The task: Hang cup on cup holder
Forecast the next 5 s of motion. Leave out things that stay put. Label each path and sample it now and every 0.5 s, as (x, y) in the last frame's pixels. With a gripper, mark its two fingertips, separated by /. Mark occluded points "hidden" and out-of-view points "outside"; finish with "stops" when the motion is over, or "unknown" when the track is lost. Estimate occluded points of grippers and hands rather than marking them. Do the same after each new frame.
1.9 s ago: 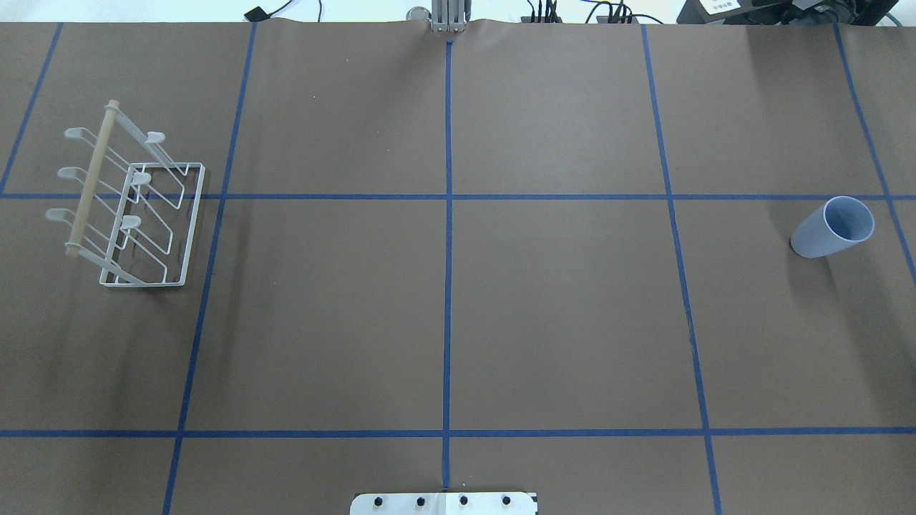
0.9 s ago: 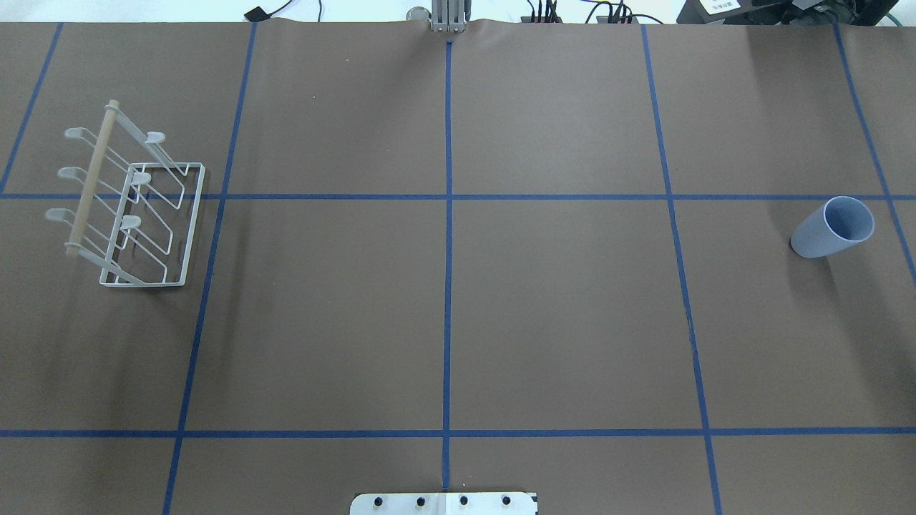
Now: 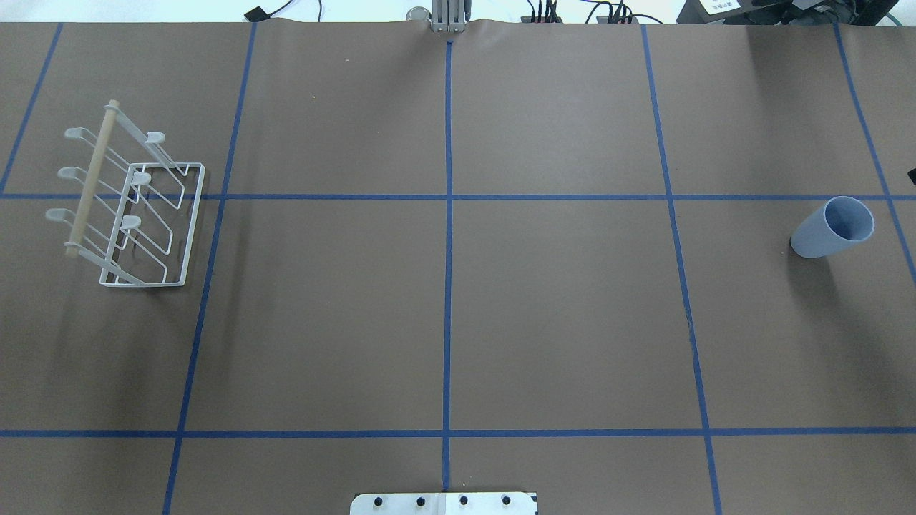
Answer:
light blue cup: (832, 229) (832, 229) (832, 229) (832, 229) (832, 229) (828, 225) (813, 205) (739, 151) (642, 124) (577, 151) (538, 191)
robot's left gripper: outside outside outside outside outside outside outside outside outside (33, 95)/(50, 61) (161, 105)/(156, 46)
robot's right gripper: (914, 179)/outside (864, 211)/(908, 195) (858, 223)/(902, 209) (851, 221)/(895, 209) (843, 225)/(887, 213) (849, 223)/(862, 219) (842, 200)/(844, 200) (780, 141)/(782, 141) (669, 129)/(671, 129) (593, 151)/(595, 153) (559, 188)/(560, 189)

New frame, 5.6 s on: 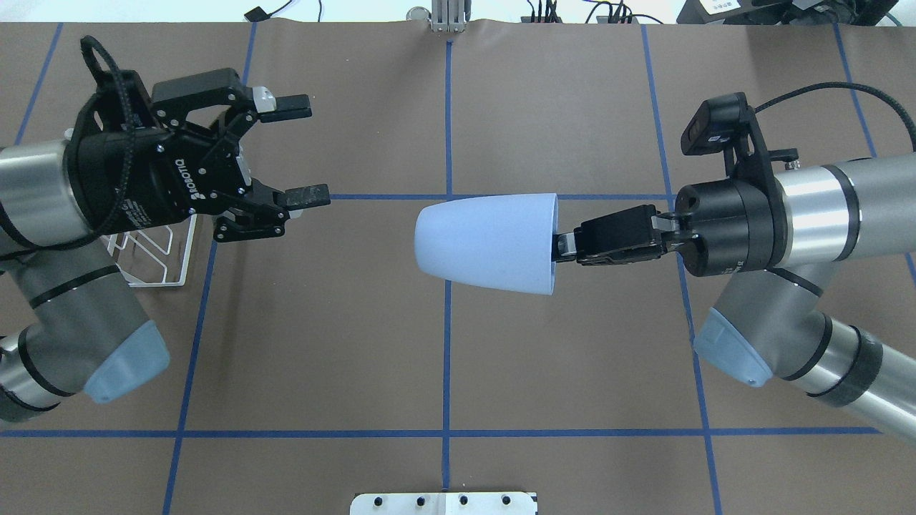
light blue cup: (488, 243) (480, 254) (472, 264) (465, 273) (466, 275) (466, 277) (463, 280) (458, 284) (429, 257) (374, 197) (316, 145)
robot's left gripper: (327, 187)/(309, 108) (387, 247)/(377, 169) (406, 270)/(398, 192) (414, 293)/(407, 214) (418, 308)/(411, 229) (423, 314)/(417, 236) (437, 310)/(435, 254) (435, 314)/(433, 259) (408, 296)/(406, 242) (337, 207)/(348, 159) (282, 158)/(306, 119)
robot's right gripper: (526, 251)/(526, 252) (505, 279)/(505, 280) (502, 281)/(502, 282) (504, 280)/(504, 281) (505, 281)/(505, 282) (504, 284)/(504, 285) (505, 284)/(505, 285) (532, 274)/(527, 290) (630, 200)/(624, 222) (769, 83)/(776, 108) (873, 79)/(901, 72)

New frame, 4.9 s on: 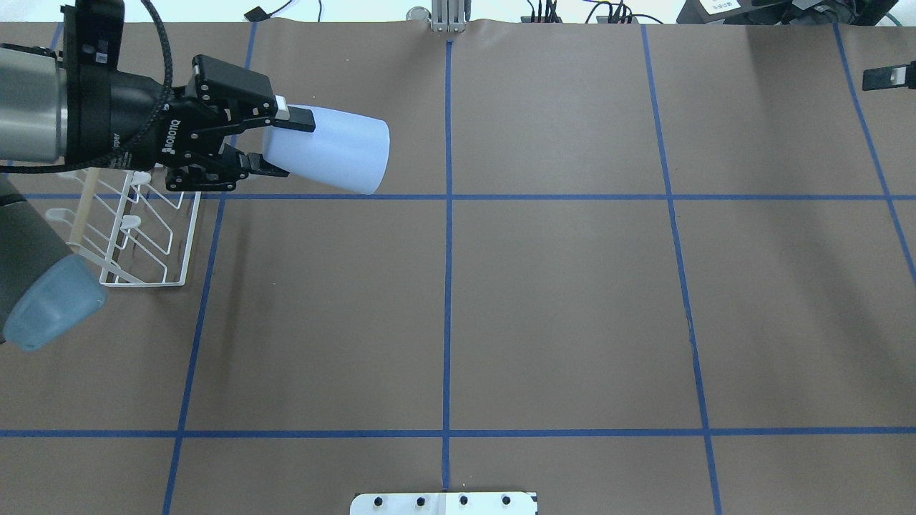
light blue cup: (328, 147) (259, 133) (190, 119) (148, 124) (128, 133) (134, 125) (139, 121) (141, 122) (144, 125) (147, 131) (155, 143)
robot's left gripper: (291, 165)/(313, 125) (227, 124)/(260, 95) (149, 105)/(192, 93) (95, 112)/(145, 113) (82, 113)/(133, 120) (92, 103)/(142, 112) (101, 97)/(150, 106) (104, 99)/(152, 108) (108, 103)/(155, 111) (113, 109)/(158, 117) (107, 116)/(159, 125)
robot's right gripper: (860, 79)/(885, 76) outside outside outside outside outside stops

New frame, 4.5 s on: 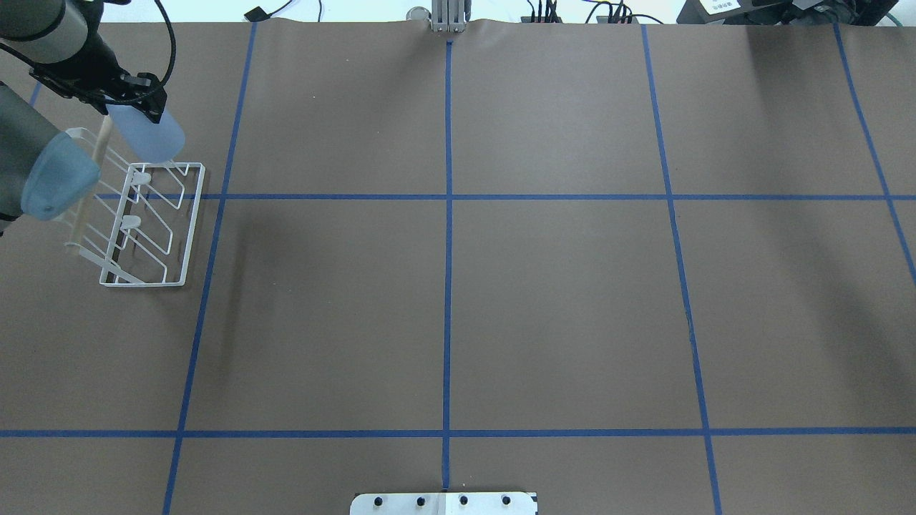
light blue cup: (147, 130) (154, 142) (180, 157) stops
robot's left gripper: (113, 108)/(158, 116) (108, 116)/(158, 124) (100, 109)/(161, 120) (68, 83)/(134, 91) outside/(24, 96) outside outside outside stops

